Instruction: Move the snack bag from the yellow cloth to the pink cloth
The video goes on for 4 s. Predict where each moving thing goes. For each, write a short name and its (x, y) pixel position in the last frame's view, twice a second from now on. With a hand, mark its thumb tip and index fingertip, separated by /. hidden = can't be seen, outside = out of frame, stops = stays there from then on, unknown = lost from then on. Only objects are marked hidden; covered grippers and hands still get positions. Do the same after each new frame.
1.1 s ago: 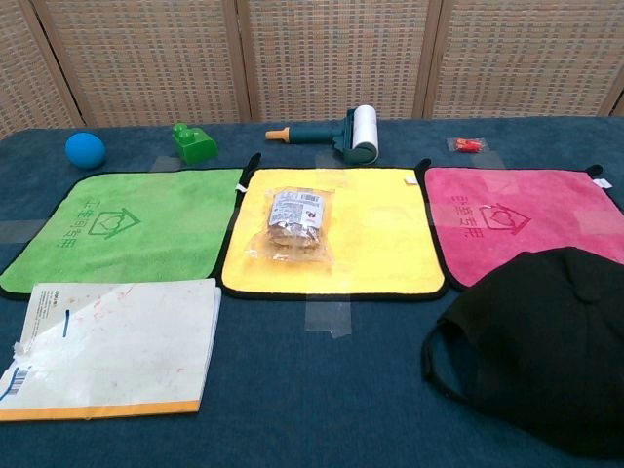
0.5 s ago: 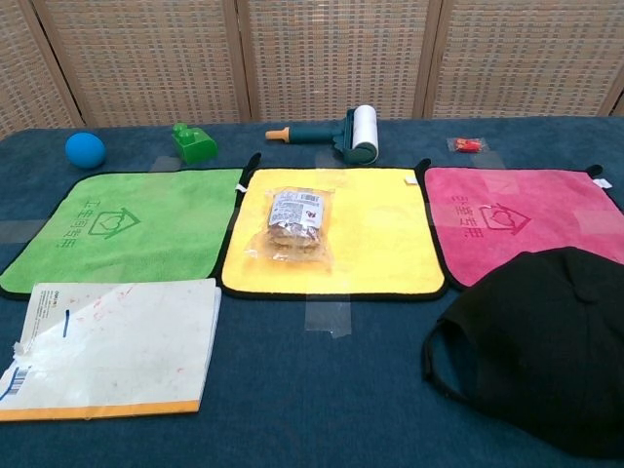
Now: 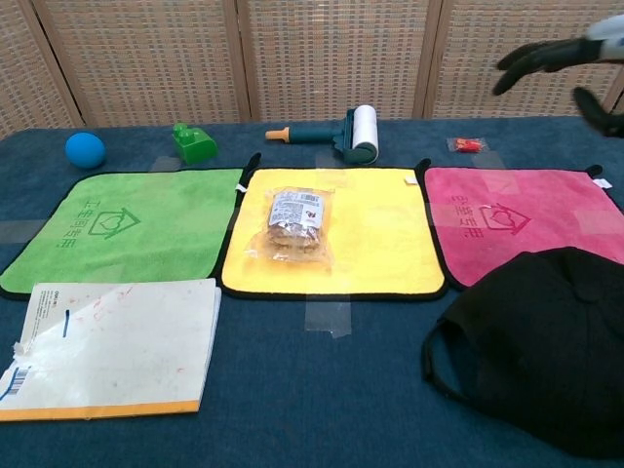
clear snack bag: (293, 225) (293, 225) (293, 225) (293, 225) (338, 217) (424, 212) (488, 211) (512, 213) (512, 213)
five-fingered robot hand: (577, 92)/(496, 92) (318, 154)/(272, 170) (255, 184)/(220, 200) (273, 220)/(244, 233) (327, 209)/(308, 227) (412, 201)/(395, 221) (480, 196)/(462, 217) (519, 165)/(489, 175) (565, 63)/(495, 23)

